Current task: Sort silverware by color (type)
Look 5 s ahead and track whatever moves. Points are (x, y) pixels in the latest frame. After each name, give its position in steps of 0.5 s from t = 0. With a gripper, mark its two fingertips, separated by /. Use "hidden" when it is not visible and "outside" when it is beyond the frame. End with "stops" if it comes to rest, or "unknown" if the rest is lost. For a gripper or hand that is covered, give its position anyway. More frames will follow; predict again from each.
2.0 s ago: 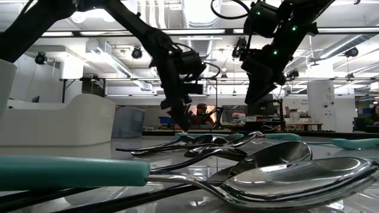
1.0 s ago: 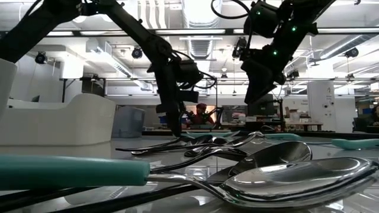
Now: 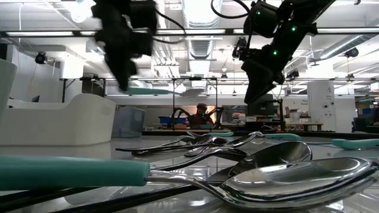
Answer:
teal-handled spoon: (162, 92) (92, 91) (66, 102) hidden hidden hidden hidden hidden hidden hidden hidden
silver metal utensil: (168, 144) (168, 144) (168, 144) (168, 144) (168, 144) (168, 144) (168, 144) (168, 144) (168, 144) (160, 143) (157, 103)
silver metal fork: (173, 146) (173, 146) (173, 146) (173, 146) (173, 146) (173, 146) (173, 146) (173, 146) (173, 146) (167, 147) (162, 147)
robot's left gripper: (122, 93)/(121, 92) (49, 91)/(47, 90) (26, 109)/(24, 107) (67, 86)/(64, 80) (138, 85)/(140, 82) (163, 114)/(167, 113) (169, 120)/(175, 119) (169, 120)/(177, 117) (171, 147)/(180, 147) (169, 152)/(170, 152) (179, 101)/(179, 101)
robot's right gripper: (246, 102)/(250, 102) (240, 98)/(244, 98) (240, 98)/(244, 98) (238, 97)/(243, 97) (239, 97)/(242, 97) (243, 100)/(247, 100) (251, 105)/(256, 105) stops

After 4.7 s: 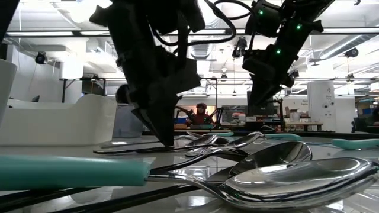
silver metal utensil: (155, 142) (158, 77) (137, 64) (119, 75) (118, 97) hidden hidden hidden hidden hidden hidden
robot's left gripper: (168, 145)/(169, 145) (173, 74)/(173, 74) (143, 65)/(143, 65) (122, 78)/(122, 78) (117, 102)/(117, 102) (119, 102)/(119, 103) (150, 80)/(152, 77) (167, 70)/(167, 61) (85, 88)/(78, 70) (6, 138)/outside (91, 117)/(70, 98)
robot's right gripper: (252, 105)/(256, 105) (252, 105)/(256, 105) (252, 110)/(256, 109) (249, 111)/(254, 111) (242, 104)/(246, 103) (242, 104)/(246, 103) (242, 105)/(246, 103) (242, 107)/(245, 106) (252, 115)/(256, 115) stops

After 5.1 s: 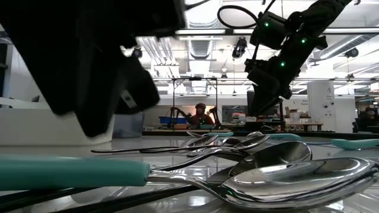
teal-handled spoon: (184, 179) (178, 181) (171, 184) (165, 164) (159, 130) (149, 92) (115, 55) (78, 78) (77, 104) hidden hidden
robot's left gripper: (92, 138)/(70, 120) (78, 155)/(46, 143) (32, 165)/outside (63, 192)/(27, 196) (35, 190)/(16, 191) (76, 84)/(66, 79) (93, 58)/(90, 57) (63, 82)/(62, 82) (60, 95)/(60, 96) (124, 64)/(124, 61) (128, 103)/(125, 104)
robot's right gripper: (251, 115)/(255, 115) (252, 116)/(256, 116) (252, 116)/(256, 116) (252, 115)/(256, 116) (252, 116)/(256, 116) (252, 115)/(255, 116) (252, 115)/(255, 115) (252, 115)/(254, 115) (250, 114)/(253, 114) (244, 110)/(247, 110) (248, 114)/(250, 114)

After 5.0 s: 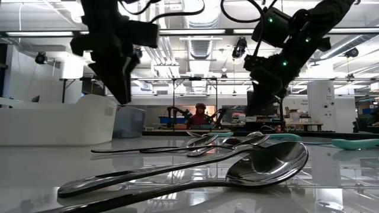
silver metal fork: (161, 147) (161, 147) (161, 147) (161, 147) (165, 146) (167, 146) (166, 146) (172, 125) (155, 109) (120, 105) (103, 103)
robot's left gripper: (128, 103)/(125, 104) (160, 111)/(160, 109) (161, 146)/(161, 145) (166, 148)/(165, 148) (172, 145)/(171, 146) (170, 148)/(170, 150) (170, 150)/(170, 151) (178, 129)/(178, 129) (167, 85)/(167, 85) (119, 98)/(119, 98) (110, 106)/(110, 106)
robot's right gripper: (248, 114)/(250, 114) (255, 123)/(258, 123) (252, 121)/(255, 121) stops

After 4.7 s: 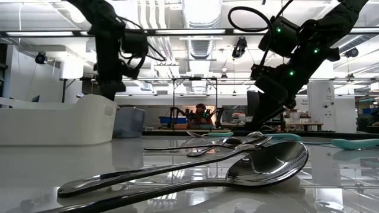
silver metal fork: (105, 103) (102, 104) (98, 105) (95, 105) (79, 99) (75, 101) (70, 103) (33, 104) stops
robot's left gripper: (110, 105)/(110, 105) (110, 106)/(110, 107) (111, 113)/(111, 113) (99, 111)/(100, 111) (76, 95)/(77, 95) (89, 94)/(90, 94) (74, 115)/(75, 116) (69, 116)/(70, 116) (156, 64)/(157, 61) (211, 67)/(212, 63) (197, 111)/(196, 108)

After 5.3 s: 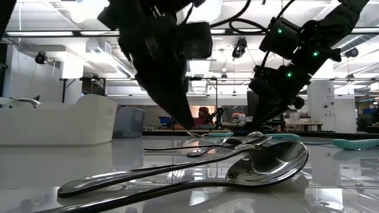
silver metal spoon: (212, 146) (212, 146) (212, 146) (217, 145) (221, 145) (224, 145) (224, 145) (221, 145) (212, 135) (197, 111) (140, 92)
robot's left gripper: (191, 130)/(190, 129) (192, 131)/(193, 131) (186, 136)/(186, 136) (183, 151)/(183, 152) (190, 144)/(190, 146) (201, 133)/(200, 135) (204, 142)/(202, 144) (203, 153)/(202, 155) (204, 147)/(204, 147) (185, 110)/(185, 110) (138, 93)/(138, 93)

